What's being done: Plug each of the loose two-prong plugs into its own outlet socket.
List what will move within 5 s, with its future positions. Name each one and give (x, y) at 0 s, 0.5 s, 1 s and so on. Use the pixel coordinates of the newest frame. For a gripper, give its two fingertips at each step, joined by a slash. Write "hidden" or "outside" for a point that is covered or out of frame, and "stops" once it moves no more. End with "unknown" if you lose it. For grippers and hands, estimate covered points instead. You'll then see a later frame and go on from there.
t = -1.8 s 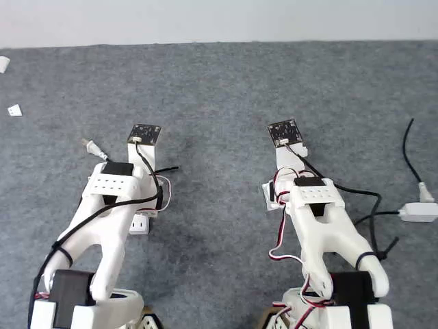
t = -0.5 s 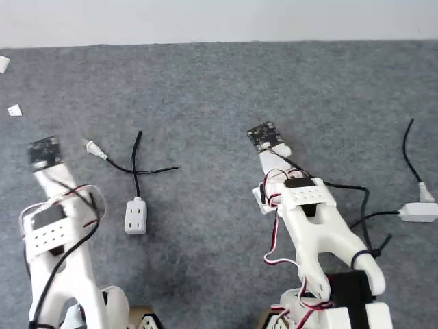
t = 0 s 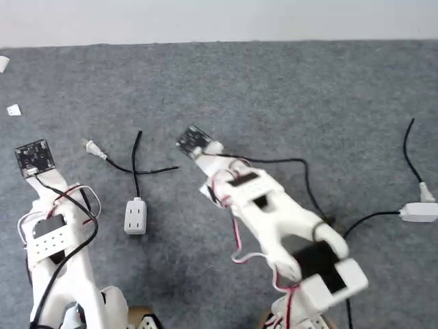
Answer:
white two-prong plug with black cord: (123, 162) (120, 164) (116, 165) (114, 165) (114, 165) (120, 162) (170, 143) hidden (270, 168) (270, 174) (270, 185)
white outlet socket with black cord: (136, 194) (136, 194) (136, 194) (136, 194) (136, 194) (138, 194) (146, 192) (155, 194) stops
left gripper: (60, 196)/(78, 185) (60, 195)/(78, 184) (61, 194)/(80, 184) (64, 193)/(83, 184) (68, 192)/(89, 184) stops
right gripper: (211, 190)/(220, 180) (157, 177)/(166, 162) (149, 178)/(156, 163) (143, 178)/(147, 164) (144, 174)/(146, 168) (156, 170)/(158, 165) (203, 145)/(206, 141) (259, 123)/(264, 121) (270, 144)/(276, 142) (265, 170)/(269, 166) (265, 186)/(268, 181)

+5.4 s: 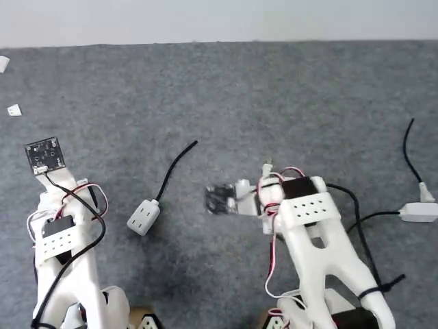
white two-prong plug with black cord: (270, 199) (267, 211) (266, 215) (266, 215) (266, 210) (269, 212) (274, 224) (278, 231) (282, 237) (280, 232) (276, 213)
right gripper: (266, 206)/(266, 200) (259, 199)/(264, 195) (260, 182)/(277, 181) (255, 181)/(270, 180) (257, 173)/(265, 171) (256, 183)/(260, 181) (252, 221)/(252, 216) (255, 230)/(260, 225) (259, 232)/(272, 226) (270, 237)/(280, 230) (279, 218)/(285, 217)

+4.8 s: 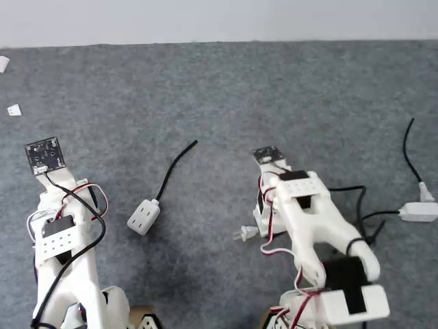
white two-prong plug with black cord: (279, 224) (272, 195) (271, 196) (269, 197) (268, 197) (268, 197) (268, 199) stops
right gripper: (273, 230)/(279, 228) (287, 202)/(294, 202) (274, 197)/(285, 199) (261, 192)/(276, 196) (254, 195)/(271, 200) (251, 200)/(267, 205) (249, 203)/(263, 205) (259, 201)/(273, 201) (275, 198)/(291, 199) (286, 205)/(299, 206) (288, 199)/(296, 200)

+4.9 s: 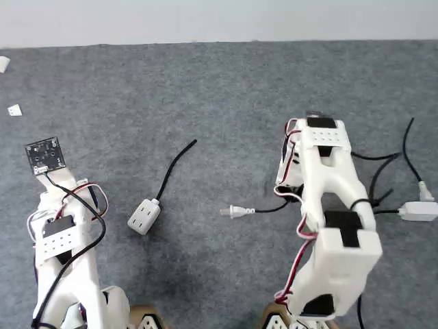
white two-prong plug with black cord: (268, 202) (267, 200) (266, 199) (266, 199) (265, 199) (265, 199) (258, 193) (268, 165) (258, 174) (243, 171) (237, 170)
right gripper: (290, 201)/(298, 202) (281, 190)/(291, 192) (272, 180)/(283, 182) (277, 181)/(287, 183) (282, 183)/(290, 185) (287, 184)/(294, 186) (282, 172)/(289, 174) (284, 142)/(290, 142) (268, 146)/(274, 146) (244, 141)/(249, 140) (232, 134)/(241, 133)

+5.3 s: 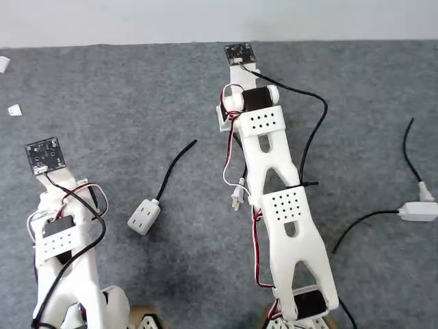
white two-prong plug with black cord: (240, 169) (240, 169) (240, 169) (240, 169) (236, 169) (233, 169) (231, 169) (230, 169) (230, 169) (230, 169) (232, 172)
left gripper: (68, 192)/(89, 184) (68, 192)/(89, 184) (68, 192)/(89, 184) (68, 192)/(89, 184) (67, 193)/(88, 184) (66, 193)/(87, 185) (71, 192)/(92, 184) (65, 183)/(86, 176) (79, 186)/(101, 188) stops
right gripper: (231, 130)/(244, 129) (250, 133)/(266, 137) (250, 159)/(265, 161) (249, 184)/(264, 185) (241, 186)/(256, 187) (231, 183)/(246, 182) (230, 181)/(246, 181) (244, 173)/(260, 175) (229, 182)/(245, 182) (221, 175)/(237, 176) (225, 181)/(241, 181)

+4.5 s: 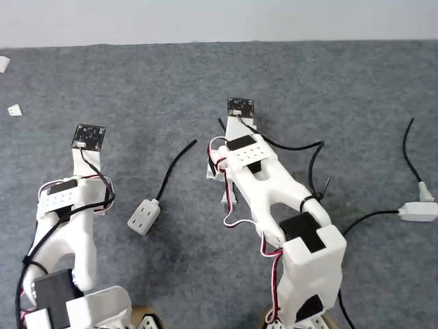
white two-prong plug with black cord: (230, 169) (232, 172) (234, 175) (236, 179) (231, 180) (231, 180) (229, 176) (227, 172) stops
left gripper: (81, 187)/(103, 190) (81, 187)/(103, 190) (81, 187)/(103, 190) (81, 187)/(103, 190) (81, 187)/(103, 190) (81, 187)/(103, 190) (82, 187)/(104, 190) (85, 184)/(107, 187) (96, 179)/(119, 184) (115, 200)/(138, 208) (128, 211)/(150, 220)
right gripper: (221, 175)/(237, 176) (225, 181)/(241, 181) (229, 187)/(244, 187) (233, 193)/(247, 192) (223, 199)/(238, 199) (224, 202)/(238, 201) (224, 198)/(237, 197) (223, 194)/(234, 193) stops

